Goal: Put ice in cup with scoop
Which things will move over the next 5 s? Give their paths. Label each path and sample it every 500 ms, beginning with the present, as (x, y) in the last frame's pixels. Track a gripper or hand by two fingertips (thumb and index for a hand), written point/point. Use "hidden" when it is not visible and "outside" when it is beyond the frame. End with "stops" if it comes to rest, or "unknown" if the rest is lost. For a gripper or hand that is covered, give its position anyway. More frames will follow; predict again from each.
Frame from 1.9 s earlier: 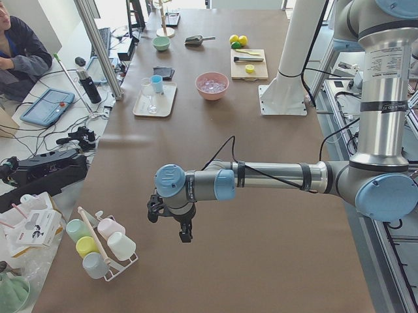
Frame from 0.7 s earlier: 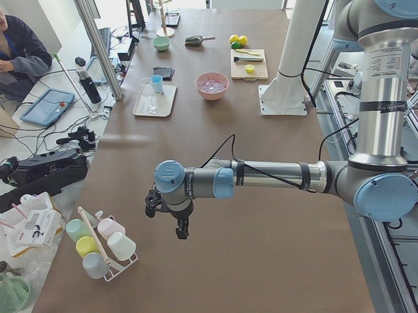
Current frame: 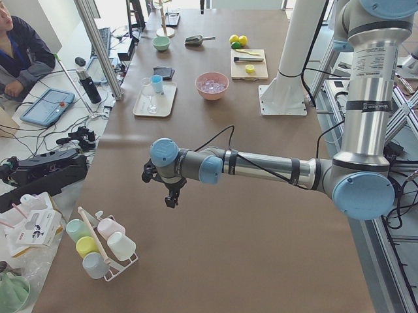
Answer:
person's hand: (8, 87)/(7, 94) (9, 87)/(8, 94) (11, 87)/(10, 95) (11, 87)/(10, 95) (11, 87)/(10, 95) (11, 88)/(10, 95) (11, 89)/(11, 96) (11, 88)/(11, 96) (5, 70)/(5, 77) (1, 55)/(0, 62) outside
robot's left gripper: (176, 201)/(184, 181) (175, 168)/(186, 153) (185, 144)/(198, 133) (197, 129)/(210, 121) (204, 118)/(218, 112) (207, 107)/(221, 102) (206, 105)/(220, 102) (204, 104)/(219, 103) (204, 103)/(218, 101) stops
robot's right gripper: (202, 17)/(203, 12) (202, 31)/(204, 26) (206, 39)/(208, 34) (208, 44)/(210, 38) (209, 45)/(210, 39) (210, 43)/(210, 42) (208, 40)/(208, 39) (205, 37)/(204, 35) (203, 35)/(201, 34) (204, 34)/(201, 33) (208, 34)/(205, 34)

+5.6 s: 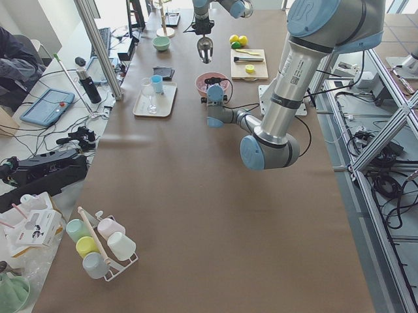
metal scoop: (205, 48) (206, 51) (209, 57) (212, 62) (210, 64) (208, 69) (208, 73) stops
robot's right gripper: (206, 34)/(203, 34) (208, 38)/(205, 38) (212, 41)/(208, 42) (212, 44)/(209, 45) (211, 46)/(208, 46) (209, 50)/(206, 50) (210, 56)/(206, 56) (212, 61)/(208, 61) (211, 66)/(208, 66) stops

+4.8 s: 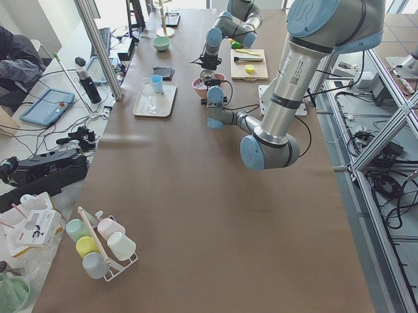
metal scoop: (207, 77) (208, 75) (209, 73) (210, 72) (210, 69) (210, 66) (202, 62) (191, 58) (179, 55) (170, 54) (166, 58)
robot's left gripper: (206, 103)/(220, 102) (206, 103)/(220, 102) (206, 104)/(220, 102) (206, 104)/(221, 102) (206, 103)/(221, 102) (206, 104)/(221, 102) (206, 104)/(221, 102) (206, 104)/(220, 102) (203, 105)/(218, 103) (199, 106)/(213, 104) (193, 107)/(208, 105)
robot's right gripper: (212, 67)/(208, 67) (211, 69)/(208, 68) (213, 67)/(210, 66) (214, 66)/(211, 66) (216, 66)/(213, 65) (216, 65)/(213, 64) (213, 65)/(210, 64) (201, 56)/(199, 55) (193, 52)/(191, 50) (186, 49)/(184, 48) (182, 51)/(180, 49)

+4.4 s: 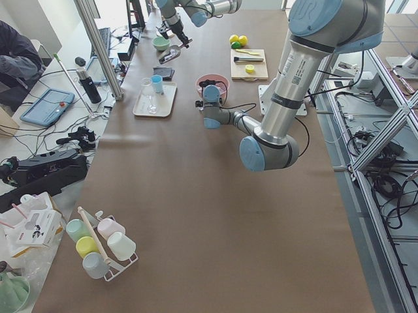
metal scoop: (171, 53) (167, 57) (163, 60) (163, 62) (164, 61) (165, 58) (171, 43) (178, 27) (185, 16) (189, 19) (194, 28)
robot's left gripper: (200, 106)/(214, 104) (195, 106)/(209, 104) (189, 111)/(203, 108) (183, 120)/(198, 116) (165, 136)/(180, 129) (157, 156)/(170, 145) (169, 187)/(178, 169) (178, 219)/(183, 197) (180, 227)/(184, 204) (182, 233)/(184, 209) (182, 235)/(185, 211)
robot's right gripper: (188, 49)/(186, 48) (182, 50)/(181, 49) (180, 52)/(178, 50) (180, 52)/(178, 50) (180, 51)/(179, 49) (180, 49)/(179, 47) (185, 33)/(183, 32) (194, 23)/(193, 21) (202, 19)/(202, 18) (206, 27)/(206, 25) (209, 34)/(210, 33)

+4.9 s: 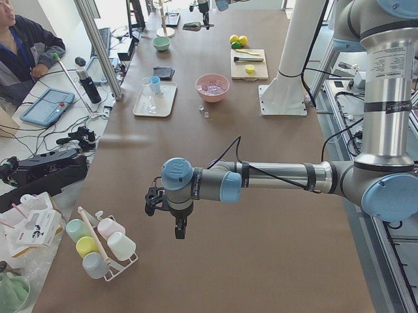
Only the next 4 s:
metal scoop: (194, 27) (197, 32) (199, 36) (199, 38) stops
robot's right gripper: (209, 33)/(209, 31) (212, 37)/(212, 36) (213, 39)/(213, 38) (213, 40)/(213, 39) (212, 42)/(212, 38) (208, 41)/(209, 35) (196, 24)/(197, 18) (200, 6)/(200, 1) (205, 5)/(205, 0)

